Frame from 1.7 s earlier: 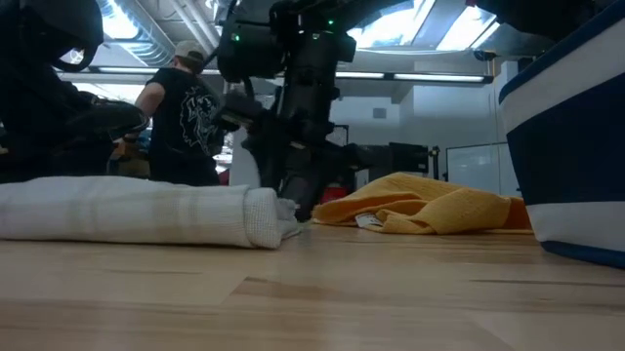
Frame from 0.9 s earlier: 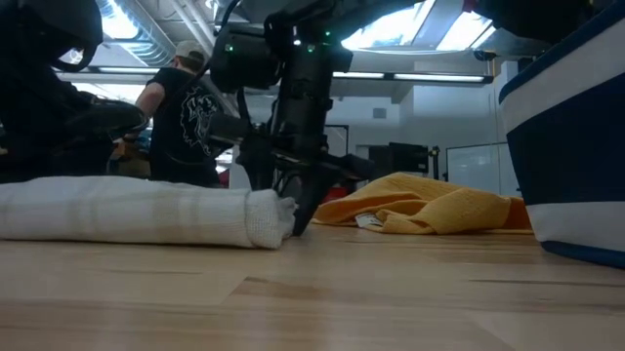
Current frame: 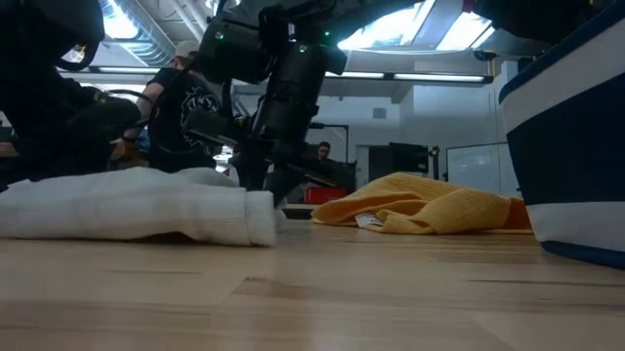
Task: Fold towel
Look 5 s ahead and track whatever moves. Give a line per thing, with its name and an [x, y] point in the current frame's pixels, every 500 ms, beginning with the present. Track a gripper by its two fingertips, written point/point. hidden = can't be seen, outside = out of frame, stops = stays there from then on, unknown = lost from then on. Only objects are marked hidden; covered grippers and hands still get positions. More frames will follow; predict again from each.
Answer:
white folded towel: [135, 207] [150, 195] [140, 195] [127, 201] [121, 205] [127, 208] [150, 207] [148, 206] [144, 193] [150, 169] [165, 148]
robot's left gripper: [110, 223]/[110, 223] [123, 182]/[124, 182] [110, 176]/[112, 175] [97, 182]/[114, 174] [77, 196]/[97, 191] [72, 223]/[94, 223] [101, 240]/[123, 236] [112, 238]/[114, 238] [119, 206]/[120, 206] [145, 156]/[146, 155] [166, 133]/[166, 132]
robot's right gripper: [245, 240]/[249, 241] [216, 197]/[218, 198] [213, 189]/[217, 191] [208, 198]/[228, 208] [208, 205]/[245, 220] [199, 203]/[240, 220] [191, 201]/[234, 220] [194, 206]/[230, 220] [207, 204]/[213, 207] [190, 158]/[191, 159] [192, 151]/[194, 152]

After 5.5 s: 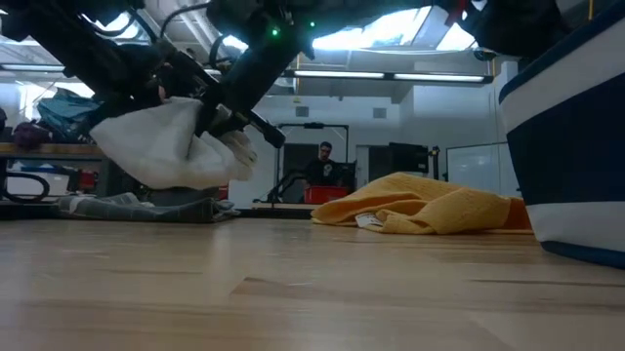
white folded towel: [174, 145] [176, 143] [156, 164] [151, 167] [148, 193] [148, 193] [148, 193] [152, 199] stops
robot's left gripper: [175, 137]/[176, 136] [170, 140]/[171, 140] [146, 154]/[147, 154] [124, 158]/[132, 158] [106, 157]/[121, 160] [151, 146]/[155, 145] [144, 171]/[144, 171] [114, 192]/[114, 192] [107, 195]/[107, 195] [149, 151]/[149, 151] [170, 131]/[170, 131]
robot's right gripper: [194, 140]/[196, 142] [195, 124]/[196, 125] [185, 147]/[186, 148] [189, 148]/[194, 153] [203, 168]/[219, 179] [183, 117]/[195, 133] [179, 157]/[187, 166] [212, 202]/[213, 202] [196, 178]/[199, 180] [170, 88]/[171, 91] [167, 18]/[166, 21]

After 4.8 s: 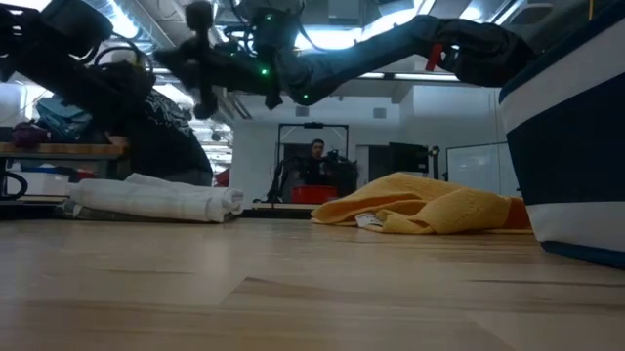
robot's left gripper: [163, 139]/[163, 139] [173, 123]/[173, 122] [172, 124]/[172, 124] [168, 131]/[168, 131] [158, 147]/[158, 146] [190, 112]/[190, 112] [234, 106]/[234, 106] [295, 122]/[295, 122] [324, 141]/[324, 141] [324, 141]/[324, 140] [310, 166]/[310, 166]
robot's right gripper: [159, 46]/[159, 49] outside outside outside [332, 69]/[334, 71] [372, 124]/[373, 125] [410, 148]/[411, 148] [421, 146]/[421, 146] [421, 146]/[422, 146] [377, 151]/[377, 151] [359, 150]/[359, 150]

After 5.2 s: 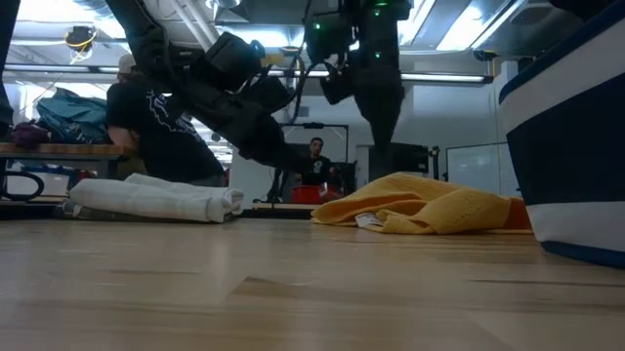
yellow towel: [424, 207] [424, 207] [424, 207] [424, 207] [420, 200] [411, 190] [400, 182] [377, 173] [338, 164] [327, 155] [300, 134]
robot's left gripper: [308, 171]/[308, 171] [315, 170]/[314, 175] [330, 199]/[330, 208] [327, 208]/[328, 217] [324, 185]/[324, 186] [314, 99]/[314, 99] [304, 117]/[304, 117] [303, 44]/[303, 44] [302, 41]/[302, 41] [303, 26]/[303, 26] outside
robot's right gripper: [379, 156]/[379, 157] [416, 162]/[414, 157] [424, 162]/[423, 158] [424, 162]/[423, 158] [420, 163]/[420, 159] [400, 167]/[403, 163] [414, 149]/[417, 151] [404, 85]/[410, 92] [332, 56]/[344, 67] [323, 53]/[335, 65] [336, 60]/[347, 71]

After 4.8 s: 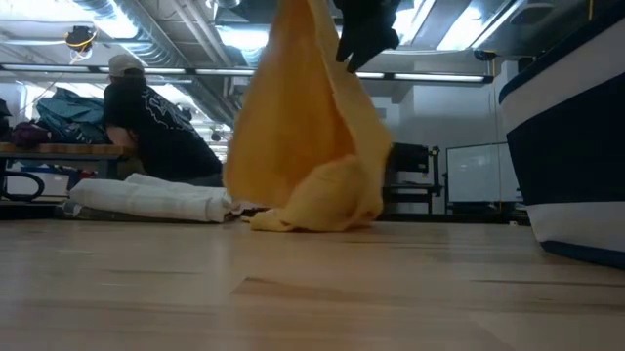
yellow towel: [307, 133] [290, 137] [282, 145] [276, 152] [277, 152] [278, 152] [279, 150] [279, 149] [280, 148] [278, 150] [275, 152]
robot's left gripper: outside outside outside [268, 12]/[268, 12] [270, 9]/[270, 9] [270, 8]/[270, 8] [274, 2]/[274, 2] outside outside [268, 2]/[268, 2] [269, 1]/[269, 1]
robot's right gripper: [337, 61]/[348, 71] [333, 58]/[344, 69] [301, 31]/[312, 43] outside/[298, 14] outside/[287, 8] [267, 2]/[289, 19] [278, 0]/[302, 13] outside/[299, 4] outside/[298, 4] [286, 1]/[312, 10] [275, 4]/[299, 16]

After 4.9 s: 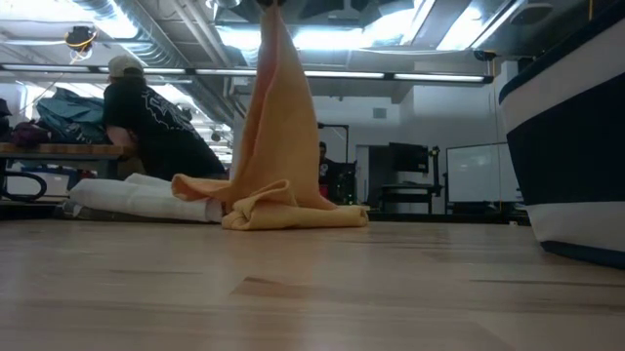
yellow towel: [275, 152] [273, 152] [274, 151] [275, 150] [275, 151] [274, 151] [272, 151] [273, 150] [275, 150] [278, 149] [290, 130]
robot's left gripper: [269, 1]/[269, 1] [265, 6]/[265, 6] [268, 4]/[268, 4] outside [265, 0]/[265, 0] [260, 5]/[260, 5] [260, 1]/[260, 1] outside outside [257, 10]/[257, 11] [255, 20]/[256, 21]
robot's right gripper: [275, 3]/[299, 15] outside/[288, 16] outside/[279, 9] [257, 0]/[283, 16] [274, 6]/[300, 17] [272, 6]/[298, 18] [258, 11]/[281, 24] [263, 15]/[276, 23] [260, 21]/[264, 24] [278, 3]/[279, 4] outside

